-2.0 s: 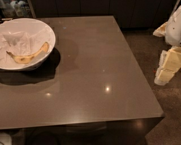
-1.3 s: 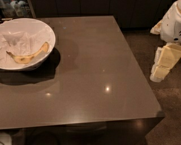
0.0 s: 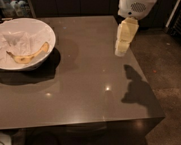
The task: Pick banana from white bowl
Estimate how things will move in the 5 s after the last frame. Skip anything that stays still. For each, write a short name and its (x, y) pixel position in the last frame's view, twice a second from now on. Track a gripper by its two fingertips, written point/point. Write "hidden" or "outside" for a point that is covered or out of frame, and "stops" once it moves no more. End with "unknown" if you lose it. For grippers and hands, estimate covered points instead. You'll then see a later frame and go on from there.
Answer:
robot gripper: (120, 55)/(119, 52) (93, 45)/(92, 42) (80, 40)/(79, 37) (69, 42)/(68, 39) (57, 46)/(57, 43) (52, 47)/(52, 44) (44, 48)/(44, 45) (37, 49)/(37, 46) (34, 52)/(34, 48) (33, 54)/(32, 48) (32, 57)/(31, 50)

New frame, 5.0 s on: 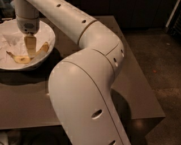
robot gripper: (32, 57)/(31, 50) (34, 58)/(32, 51) (35, 59)/(33, 52) (35, 58)/(34, 51) (35, 56)/(34, 50) (35, 56)/(33, 50) (35, 56)/(33, 50) (35, 57)/(34, 50) (36, 58)/(34, 51) (37, 59)/(34, 52) (38, 61)/(35, 54)

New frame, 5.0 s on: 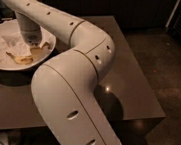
yellow banana: (30, 57) (30, 57) (30, 57) (30, 55) (29, 53) (28, 52) (25, 50) (23, 48) (21, 48) (24, 49) (28, 51)
white bowl: (23, 45) (23, 45) (23, 45) (24, 45) (24, 45) (25, 45) (25, 46) (26, 48) (25, 48) (27, 49) (30, 49)
white paper liner: (23, 49) (24, 49) (24, 49) (25, 49) (26, 49) (26, 48) (26, 48) (27, 48) (25, 48) (27, 49) (32, 51)
robot gripper: (38, 61)/(35, 54) (38, 61)/(35, 54) (39, 61)/(36, 54) (40, 59)/(36, 52) (40, 58)/(36, 51) (39, 57)/(36, 50) (37, 56)/(34, 48) (36, 53)/(33, 46) (34, 53)/(31, 45) (37, 55)/(34, 47) (41, 58)/(38, 50)

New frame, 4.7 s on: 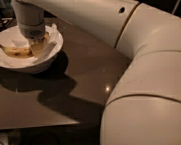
yellow banana: (25, 50) (29, 51) (33, 52) (32, 51) (31, 50) (29, 48) (29, 48) (33, 52) (46, 65) stops
white bowl: (28, 50) (30, 49) (31, 49) (32, 50) (31, 51) (30, 52) (30, 52) (31, 53) (35, 54) stops
white paper liner: (29, 50) (34, 51) (36, 52) (36, 52) (35, 52) (33, 52) (33, 52) (36, 54) (42, 57) stops
robot gripper: (38, 56)/(35, 48) (42, 58)/(39, 50) (45, 59)/(42, 51) (45, 59)/(42, 51) (45, 57)/(42, 49) (44, 56)/(41, 48) (44, 56)/(41, 47) (45, 59)/(42, 51) (49, 69)/(46, 62) (49, 69)/(46, 62) (48, 66)/(46, 59)

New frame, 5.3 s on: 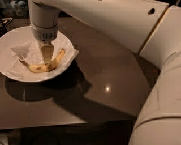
robot gripper: (48, 63)/(46, 57) (48, 59)/(46, 54) (48, 62)/(46, 56) (49, 64)/(47, 58) (49, 67)/(47, 59) (50, 68)/(48, 59) (49, 67)/(47, 59) (48, 65)/(46, 58) (49, 67)/(47, 59) (50, 70)/(48, 61) (52, 72)/(49, 63)

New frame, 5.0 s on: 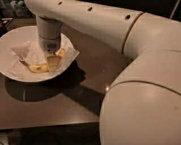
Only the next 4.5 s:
yellow banana: (46, 65) (46, 65) (46, 65) (46, 65) (46, 62) (43, 60) (40, 58) (38, 58) (36, 59) (36, 60)
robot gripper: (52, 72)/(49, 63) (52, 70)/(49, 63) (52, 69)/(49, 63) (52, 69)/(49, 62) (52, 66)/(49, 59) (50, 64)/(48, 58) (48, 62)/(46, 56) (46, 62)/(44, 55) (45, 64)/(43, 56) (44, 67)/(42, 58)

